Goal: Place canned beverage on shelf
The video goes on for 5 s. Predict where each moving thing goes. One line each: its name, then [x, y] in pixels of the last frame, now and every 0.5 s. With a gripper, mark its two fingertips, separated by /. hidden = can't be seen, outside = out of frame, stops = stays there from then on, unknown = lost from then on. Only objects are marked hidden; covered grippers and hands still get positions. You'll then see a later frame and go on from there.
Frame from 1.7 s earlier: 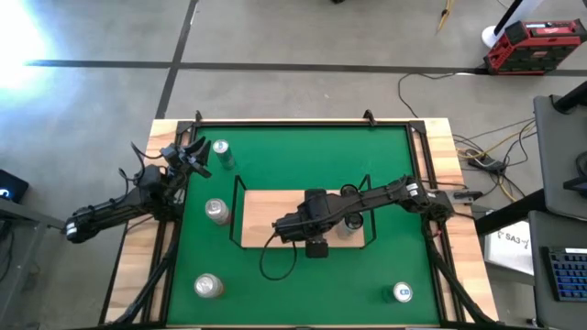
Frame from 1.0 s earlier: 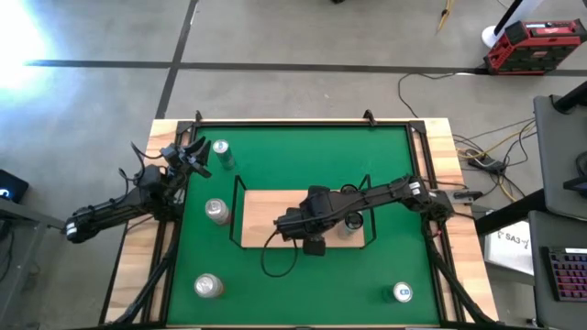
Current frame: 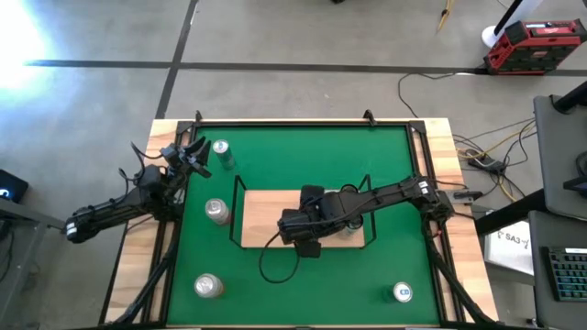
robot's right gripper: [299, 234]/[301, 208] [300, 234]/[303, 212] [303, 232]/[305, 214] [307, 231]/[309, 214] [300, 231]/[302, 213] [329, 257]/[335, 238] [357, 296]/[364, 277] [396, 303]/[405, 287] [412, 297]/[421, 283] [404, 301]/[415, 286] [399, 312]/[414, 290]

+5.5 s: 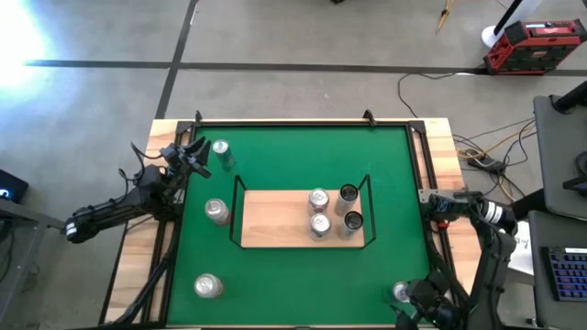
green can with white sticker: [397, 292] [393, 291] [388, 290] [365, 284] [331, 275] [306, 268] hidden hidden hidden hidden hidden
robot's right gripper: [392, 313]/[408, 291] [392, 303]/[408, 287] [392, 300]/[403, 290] [352, 287]/[361, 274] [315, 280]/[320, 263] [298, 277]/[301, 260] [287, 277]/[289, 260] [282, 274]/[285, 257] [285, 270]/[288, 253] [285, 258]/[288, 241] [280, 242]/[285, 226]

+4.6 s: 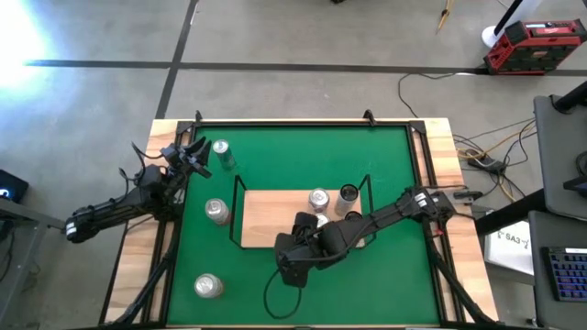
robot's right gripper: [284, 254]/[288, 238] [279, 237]/[284, 222] [281, 235]/[286, 219] [282, 233]/[287, 217] [280, 233]/[286, 217] [279, 235]/[286, 216] [278, 233]/[285, 212] [280, 224]/[287, 198] [274, 188]/[276, 162] [272, 173]/[265, 150] [256, 167]/[250, 144]

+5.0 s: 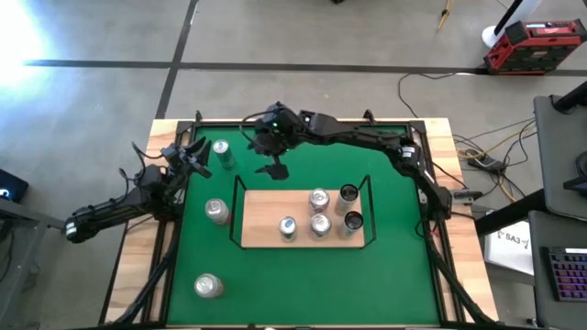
robot's right gripper: [255, 167]/[249, 144] [273, 163]/[269, 144] [300, 148]/[299, 129] [337, 161]/[339, 141] [359, 158]/[366, 139] [374, 163]/[382, 142] [379, 158]/[390, 140] stops

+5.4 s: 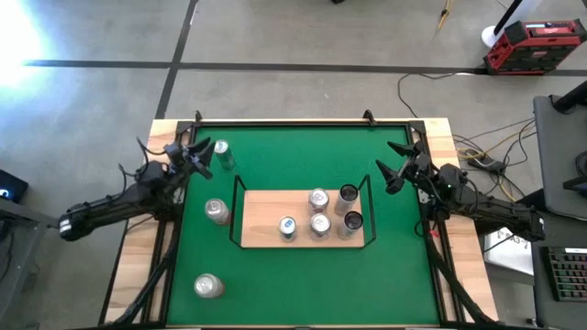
green can with silver top: [224, 154] [224, 154] [224, 154] [224, 154] [224, 154] [224, 154] [223, 155] [224, 154] [230, 151] [241, 152] [255, 156]
robot's left gripper: [212, 139]/[216, 142] [210, 134]/[217, 134] [212, 143]/[219, 140] [218, 143]/[226, 139] [210, 149]/[228, 141] [213, 154]/[233, 144] [216, 157]/[231, 149] [220, 154]/[231, 151] [226, 151]/[236, 155] [234, 145]/[243, 151] [254, 148]/[263, 156]

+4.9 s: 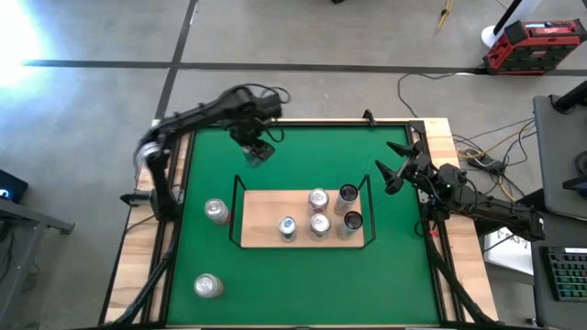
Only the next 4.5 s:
green can with silver top: [251, 155] [271, 161] [277, 183] [283, 189] [290, 195] [293, 199] [291, 201] [288, 204] stops
robot's left gripper: [246, 148]/[256, 156] [266, 154]/[274, 162] [270, 175]/[279, 185] [272, 186]/[284, 194] [286, 191]/[298, 199] [283, 195]/[295, 204] [281, 200]/[293, 208] stops

